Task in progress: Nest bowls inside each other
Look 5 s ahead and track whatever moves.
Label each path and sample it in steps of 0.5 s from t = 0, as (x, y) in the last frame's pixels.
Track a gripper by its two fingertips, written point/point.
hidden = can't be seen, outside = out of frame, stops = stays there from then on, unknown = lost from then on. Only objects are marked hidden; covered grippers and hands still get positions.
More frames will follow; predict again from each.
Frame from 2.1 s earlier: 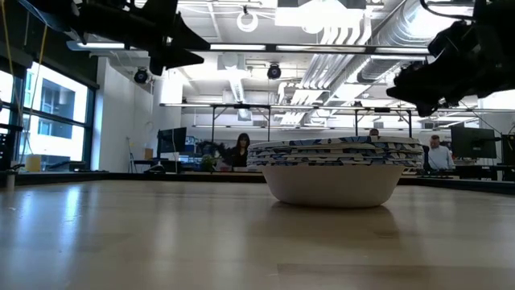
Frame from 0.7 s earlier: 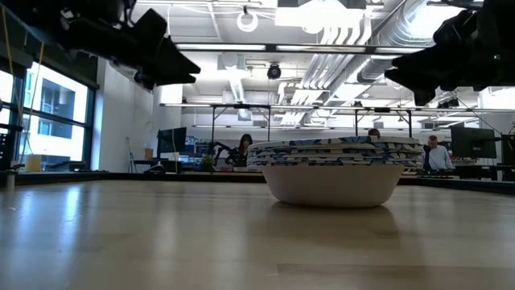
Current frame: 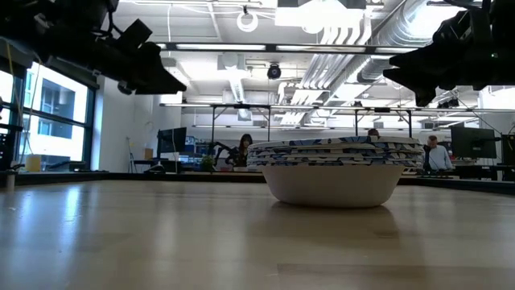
left gripper: (187, 87)/(183, 89) (176, 98)/(174, 101) (166, 109)/(164, 113) (155, 120)/(154, 124) (153, 126)/(151, 130) (147, 134)/(146, 139) (141, 138)/(142, 144) (139, 98)/(149, 112) (132, 57)/(147, 76) (132, 50)/(147, 70) (133, 51)/(147, 69)
right gripper: (389, 60)/(383, 73) (389, 58)/(383, 71) (389, 56)/(383, 69) (389, 53)/(383, 67) (389, 56)/(383, 70) (389, 65)/(383, 78) (395, 57)/(386, 71) (412, 26)/(397, 42) (424, 9)/(405, 25) (420, 24)/(402, 40) (407, 36)/(395, 48)

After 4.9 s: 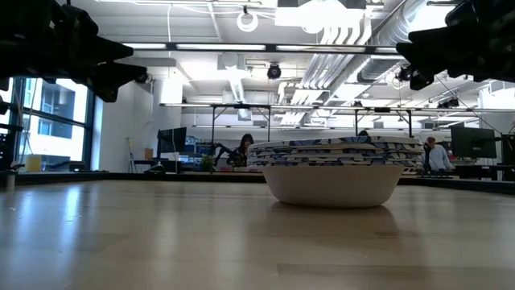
left gripper: (134, 51)/(147, 70) (133, 50)/(147, 67) (130, 47)/(146, 64) (125, 39)/(143, 60) (128, 43)/(145, 60) (131, 46)/(146, 62) stops
right gripper: (408, 35)/(396, 48) (404, 39)/(393, 50) (401, 44)/(392, 54) (401, 48)/(391, 59) (392, 51)/(385, 60) (391, 56)/(385, 66) (393, 56)/(387, 66) (401, 50)/(391, 62) (401, 52)/(391, 60) (400, 55)/(391, 63) (401, 56)/(391, 65)

